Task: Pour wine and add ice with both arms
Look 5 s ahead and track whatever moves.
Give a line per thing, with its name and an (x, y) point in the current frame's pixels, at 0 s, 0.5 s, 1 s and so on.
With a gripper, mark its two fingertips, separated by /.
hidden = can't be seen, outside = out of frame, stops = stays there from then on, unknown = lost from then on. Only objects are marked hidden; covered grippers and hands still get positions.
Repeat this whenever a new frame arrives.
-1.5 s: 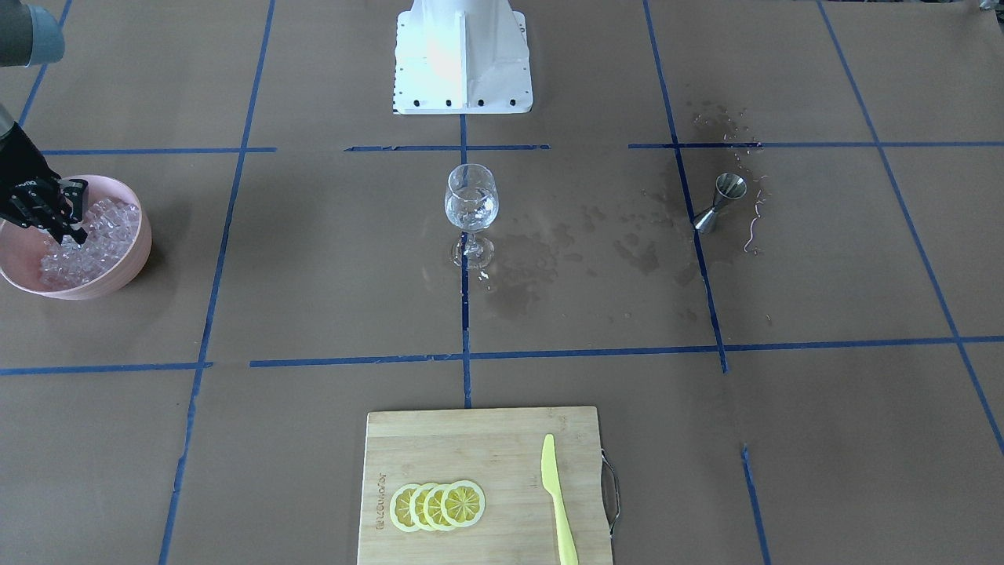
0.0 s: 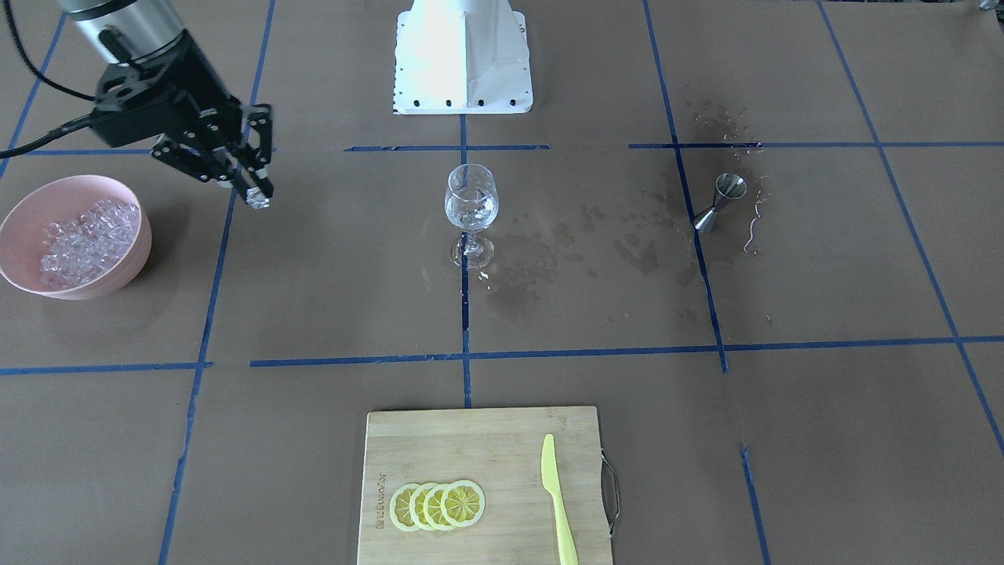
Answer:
clear ice cube: (257, 198) (354, 183) (450, 169) (470, 178) (470, 193) (471, 207) stops
robot's right gripper: (270, 199)/(255, 204) (416, 162)/(402, 166) (478, 166)/(463, 169) (482, 168)/(468, 172) (498, 161)/(442, 173) (490, 165)/(424, 178) (384, 217)/(312, 234) (183, 263)/(100, 289) outside outside outside

